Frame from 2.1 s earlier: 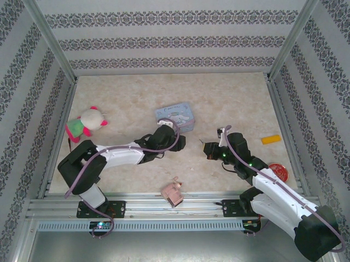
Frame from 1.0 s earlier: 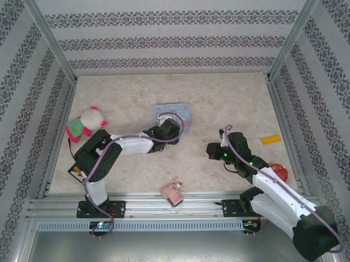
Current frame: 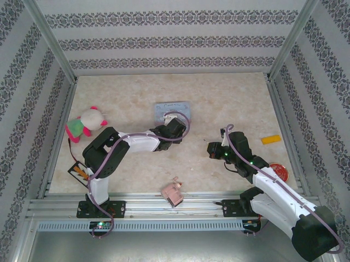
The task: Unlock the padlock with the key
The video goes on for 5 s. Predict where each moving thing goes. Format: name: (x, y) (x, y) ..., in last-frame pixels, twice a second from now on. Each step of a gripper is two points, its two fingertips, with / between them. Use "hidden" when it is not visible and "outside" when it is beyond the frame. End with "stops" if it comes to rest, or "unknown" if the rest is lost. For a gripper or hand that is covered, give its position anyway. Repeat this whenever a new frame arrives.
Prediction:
small key: (207, 142) (207, 142) (207, 141) (207, 141) (207, 141) (206, 140) (204, 141) (198, 148) (192, 148) (189, 148) (187, 148)
robot's left gripper: (167, 132)/(178, 133) (166, 132)/(176, 133) (166, 133)/(176, 134) (167, 133)/(177, 134) (166, 133)/(175, 134) (168, 131)/(175, 132) (170, 131)/(175, 132) (176, 134)/(181, 134) (178, 138)/(182, 137) (179, 140)/(183, 138) (180, 140)/(184, 138)
robot's right gripper: (208, 146)/(208, 146) (208, 145)/(208, 145) (207, 145)/(208, 145) (208, 145)/(208, 145) (207, 144)/(208, 144) (207, 144)/(207, 144) (206, 144)/(206, 144) (199, 152)/(199, 152) (194, 152)/(194, 152) (189, 152)/(190, 152) (187, 151)/(188, 151)

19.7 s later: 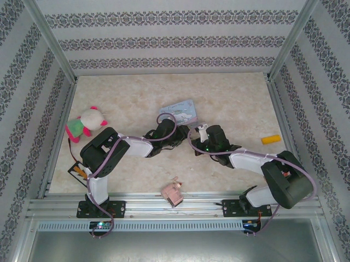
small brass padlock: hidden hidden (189, 135) (190, 135) (190, 135) (189, 134) (189, 132) (188, 131) (187, 129) stops
robot's left gripper: (187, 135)/(190, 132) (189, 135)/(192, 132) (189, 135)/(192, 132) (190, 135)/(192, 132) (190, 135)/(192, 132) (188, 135)/(191, 132) (188, 137)/(193, 131) (182, 139)/(188, 133) (179, 135)/(184, 130) (180, 131)/(186, 125) (183, 129)/(187, 126)
robot's right gripper: (192, 142)/(192, 141) (194, 141)/(195, 141) (194, 142)/(195, 141) (195, 142)/(195, 141) (195, 141)/(195, 141) (193, 141)/(193, 141) (191, 137)/(191, 137) (192, 137)/(192, 137) (191, 137)/(191, 137) (190, 135)/(190, 135) (189, 134)/(190, 134)

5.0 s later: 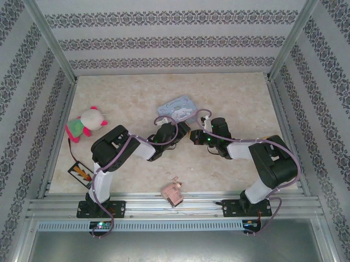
light blue tin box: (178, 114) (178, 114) (178, 114) (180, 118) (181, 118) (182, 118) (183, 119) stops
small brass padlock: (186, 128) (186, 127) (185, 127) (183, 131) (183, 131) (184, 133) (184, 134) (184, 135) hidden hidden hidden
robot's left gripper: (183, 129)/(187, 126) (184, 128)/(186, 126) (184, 128)/(185, 127) (183, 133)/(183, 133) (183, 133)/(183, 133) (183, 134)/(184, 134) (184, 137)/(185, 136) stops
robot's right gripper: (189, 134)/(190, 134) (189, 134)/(189, 134) (189, 135)/(189, 135) (187, 141)/(188, 141) (186, 140)/(186, 140) (185, 138)/(188, 140) (193, 138)/(198, 139) (188, 145)/(194, 143) (184, 147)/(191, 144) (186, 148)/(192, 144) (189, 144)/(189, 144)

